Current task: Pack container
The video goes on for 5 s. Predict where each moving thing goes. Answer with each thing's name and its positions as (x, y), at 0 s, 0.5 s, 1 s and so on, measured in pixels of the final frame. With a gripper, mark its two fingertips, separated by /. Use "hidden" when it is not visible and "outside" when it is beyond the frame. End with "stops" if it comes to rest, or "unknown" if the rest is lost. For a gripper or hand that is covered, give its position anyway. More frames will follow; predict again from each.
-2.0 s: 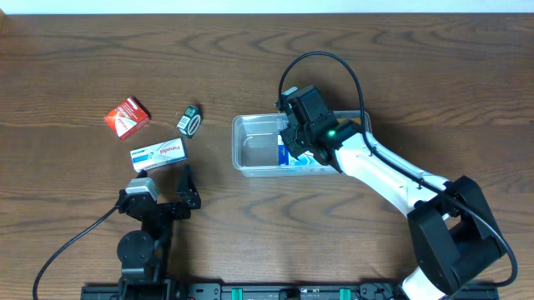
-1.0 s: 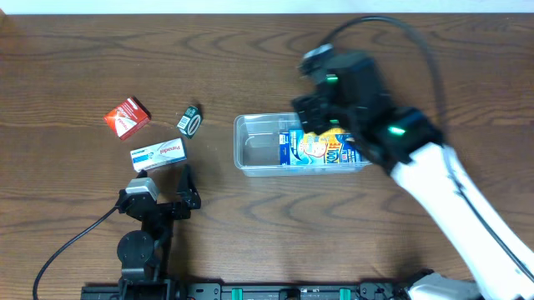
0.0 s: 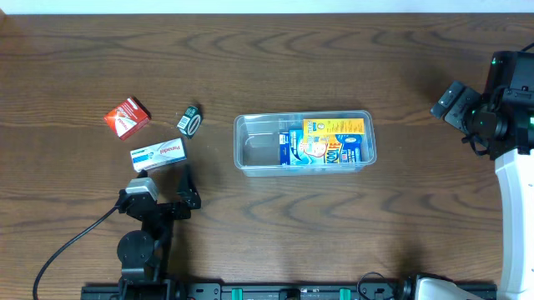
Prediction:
robot's left gripper: (146, 172)/(186, 167) (152, 168)/(192, 160) (156, 159)/(197, 151) (161, 156)/(200, 151) (143, 163)/(172, 135) (150, 165)/(163, 129) (157, 175)/(169, 140) (156, 176)/(167, 142) (157, 170)/(166, 151) (162, 167)/(174, 149) (158, 157)/(174, 143)

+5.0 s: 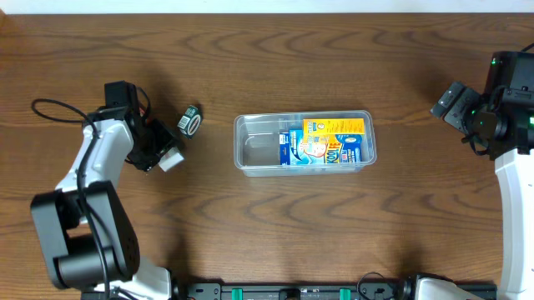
white Panadol box: (160, 148) (154, 136) (153, 135) (174, 115) (241, 135) (298, 149) (325, 152) (334, 152) (341, 147) (341, 145) (333, 148)
robot's left gripper: (158, 157)/(174, 143) (153, 152)/(168, 141) (152, 153)/(167, 142) (168, 123)/(189, 118) (239, 136)/(258, 146) (295, 146)/(311, 162) (322, 141)/(336, 159) (332, 143)/(345, 160) (341, 133)/(354, 151) stops

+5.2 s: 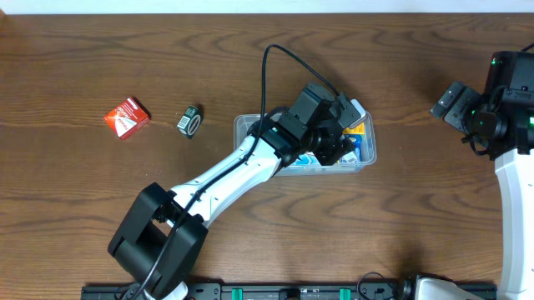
robot's left gripper: (342, 129)/(354, 147) (345, 126)/(358, 143) (347, 128)/(359, 146) (346, 128)/(359, 148) (333, 133)/(343, 148) (281, 120)/(287, 122) (268, 132)/(271, 132) (281, 140)/(283, 141) (283, 147)/(285, 147) (290, 150)/(292, 150) (290, 150)/(292, 150)

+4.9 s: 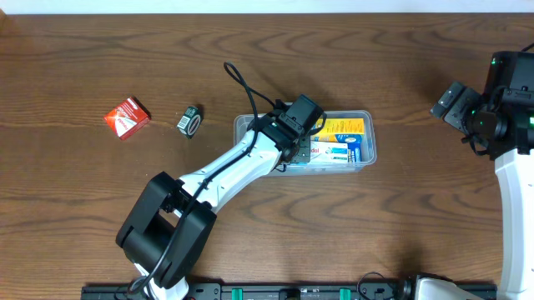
white Panadol box: (321, 152) (325, 152) (330, 152) (333, 152) (337, 152) stops
robot's left gripper: (290, 150)/(292, 150) (290, 153)/(292, 153) (280, 153)/(302, 154) (275, 153)/(308, 154) (275, 152)/(310, 154) (275, 153)/(295, 155) (271, 131)/(293, 135) (203, 112)/(233, 113) (134, 102)/(165, 93) (122, 101)/(151, 93) (93, 98)/(130, 99)

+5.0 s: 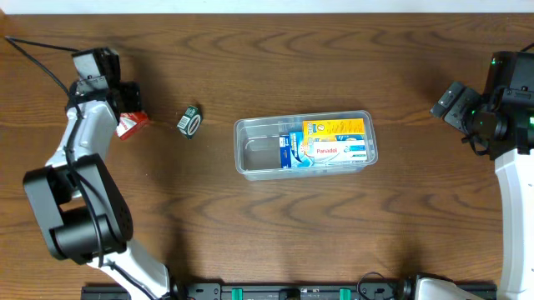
small red box: (127, 118) (127, 118) (127, 118) (130, 117) (130, 118) (129, 124) (129, 131) stops
robot's left gripper: (93, 98)/(130, 99) (103, 102)/(137, 111) (112, 103)/(143, 115) (112, 97)/(143, 111) (116, 109)/(150, 103) (115, 130)/(143, 107) (116, 147)/(145, 124) (120, 130)/(158, 125) (101, 125)/(141, 127) (109, 130)/(147, 132) (111, 131)/(149, 134)

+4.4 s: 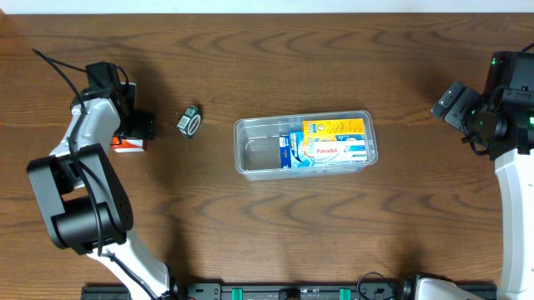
small red box: (129, 136) (129, 136) (129, 135) (130, 132) (134, 122) (167, 93) (243, 106) (271, 122) (275, 132) (272, 139) (269, 141)
robot's left gripper: (108, 130)/(146, 132) (112, 131)/(149, 134) (112, 130)/(148, 133) (120, 132)/(144, 132) (122, 126)/(147, 124) (152, 88)/(180, 90) (234, 99)/(259, 113) (261, 115)/(279, 138) (264, 123)/(280, 145) (265, 128)/(276, 153) (262, 124)/(268, 152)

